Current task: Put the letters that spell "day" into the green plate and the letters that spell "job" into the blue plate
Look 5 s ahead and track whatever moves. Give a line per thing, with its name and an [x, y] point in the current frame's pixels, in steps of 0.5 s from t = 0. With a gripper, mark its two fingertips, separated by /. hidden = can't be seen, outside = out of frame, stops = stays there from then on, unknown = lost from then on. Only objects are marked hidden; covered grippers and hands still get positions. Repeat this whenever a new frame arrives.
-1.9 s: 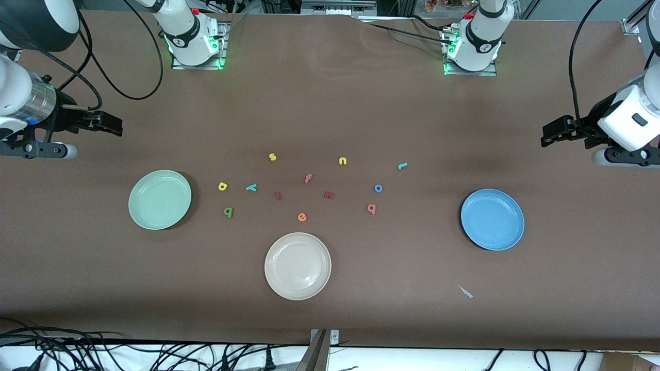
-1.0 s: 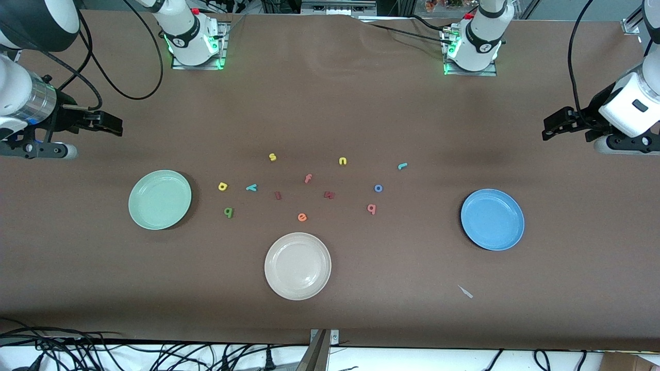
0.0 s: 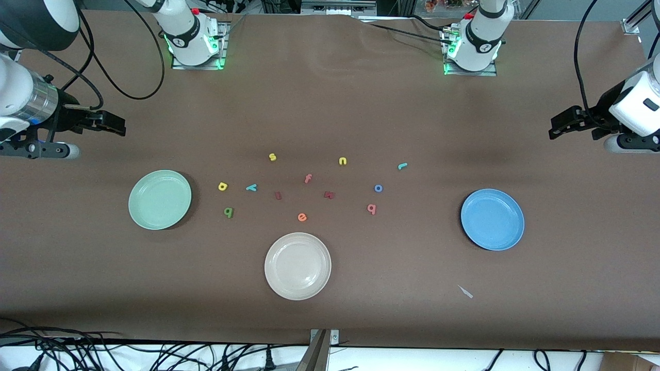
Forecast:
robot's left gripper: [551, 135]/[590, 136] [553, 135]/[593, 135] [553, 133]/[592, 134] [569, 131]/[608, 134] [563, 129]/[602, 132] [558, 128]/[597, 132] [551, 127]/[589, 133] [551, 127]/[589, 132] [547, 125]/[586, 131] [543, 124]/[581, 131] [513, 131]/[550, 137]

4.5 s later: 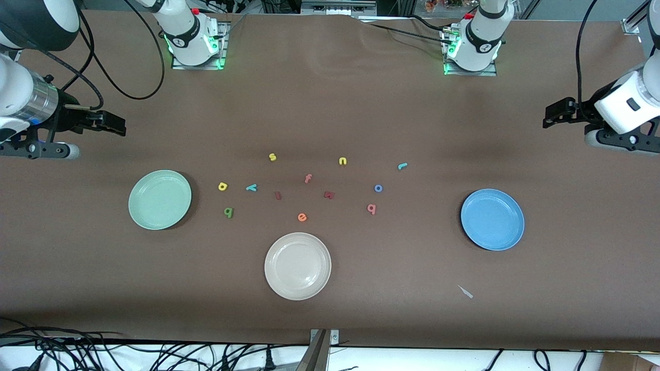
robot's left gripper: [545, 124]/[583, 130] [515, 130]/[552, 136] [490, 148]/[525, 153] [464, 153]/[498, 157] [451, 156]/[485, 158] [448, 158]/[482, 160] [413, 176]/[445, 174] [364, 198]/[393, 198] [364, 199]/[391, 207] [362, 200]/[383, 208] [363, 205]/[378, 210]
robot's right gripper: [84, 131]/[123, 133] [85, 131]/[124, 133] [89, 134]/[127, 136] [104, 149]/[141, 150] [143, 165]/[177, 167] [186, 186]/[216, 188] [200, 186]/[227, 189] [206, 188]/[232, 192] [212, 187]/[237, 193] stops

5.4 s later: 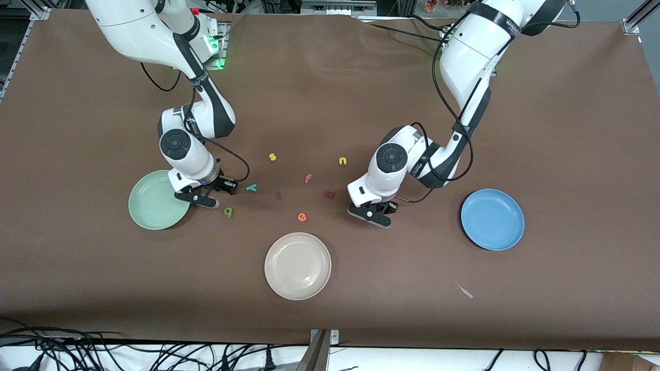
yellow letter d: [223, 187] [223, 187] [223, 187] hidden hidden hidden hidden [166, 202] hidden hidden hidden
robot's left gripper: [367, 208]/[375, 211] [422, 217]/[430, 222] [485, 215]/[492, 220] [486, 213]/[499, 223] [427, 191]/[454, 203] [375, 179]/[402, 181] [367, 185]/[389, 186] [370, 187]/[387, 188] [376, 189]/[384, 190] [397, 199]/[406, 199] [423, 208]/[431, 210]
robot's right gripper: [218, 189]/[231, 193] [218, 187]/[231, 191] [219, 188]/[230, 190] [221, 188]/[228, 190] [211, 192]/[219, 194] [174, 199]/[182, 199] [154, 199]/[174, 198] [169, 201]/[197, 201] [196, 201]/[223, 204] [209, 208]/[236, 211] [213, 211]/[237, 213]

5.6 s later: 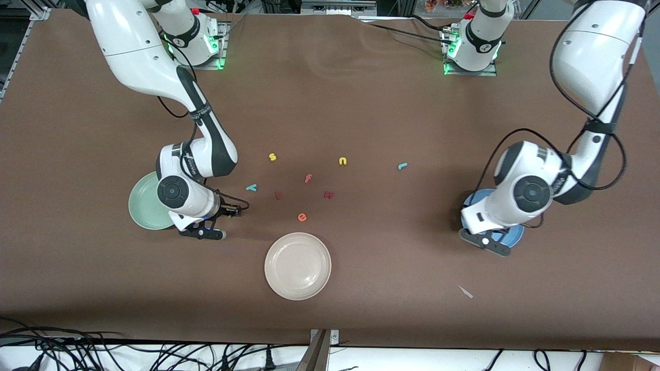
robot's left gripper: [472, 222]/[480, 226] [486, 217]/[494, 221] [464, 207]/[489, 220] [421, 179]/[450, 188] [397, 158]/[422, 168] [389, 150]/[411, 163] [394, 157]/[410, 168] [401, 163]/[403, 165] [411, 174]/[414, 176] [442, 186]/[445, 188] [492, 199]/[495, 201]
robot's right gripper: [218, 211]/[235, 213] [224, 213]/[231, 214] [224, 212]/[231, 213] [184, 204]/[192, 203] [161, 197]/[170, 195] [158, 193]/[176, 190] [184, 187]/[212, 184] [216, 184]/[244, 182] [231, 188]/[258, 185] [238, 188]/[262, 186] [240, 188]/[261, 187]

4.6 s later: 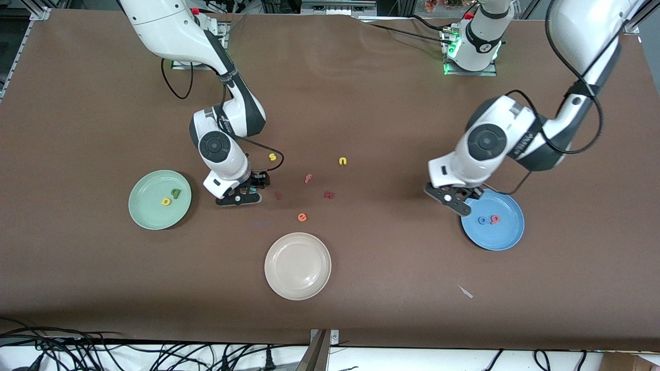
robot's left gripper: [452, 189]/[455, 191] [499, 200]/[502, 202] [499, 205]/[501, 207] [483, 204]/[496, 218] [496, 203]/[523, 225] [489, 203]/[516, 224] [487, 194]/[517, 213] [492, 186]/[526, 204] [493, 179]/[529, 197] [518, 167]/[558, 179] [554, 156]/[598, 162]
robot's right gripper: [238, 188]/[262, 186] [241, 188]/[260, 187] [243, 189]/[259, 187] [244, 189]/[257, 188] [246, 190]/[256, 189] [237, 192]/[248, 192] [196, 195]/[207, 193] [160, 195]/[175, 194] [163, 189]/[193, 185] [169, 176]/[200, 172] [150, 157]/[185, 152]

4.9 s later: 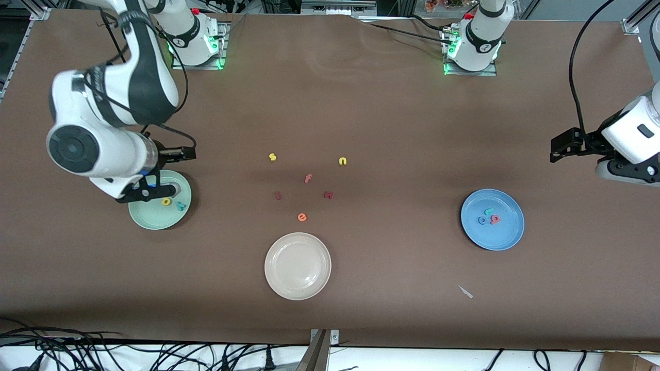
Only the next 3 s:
robot's left gripper: [552, 158]/[596, 165] [543, 156]/[586, 161] [537, 145]/[578, 147] [533, 138]/[574, 140] stops
robot's right gripper: [154, 161]/[188, 156] [119, 138]/[158, 131] [82, 123]/[123, 119] [79, 124]/[120, 122] [81, 128]/[121, 126] stops

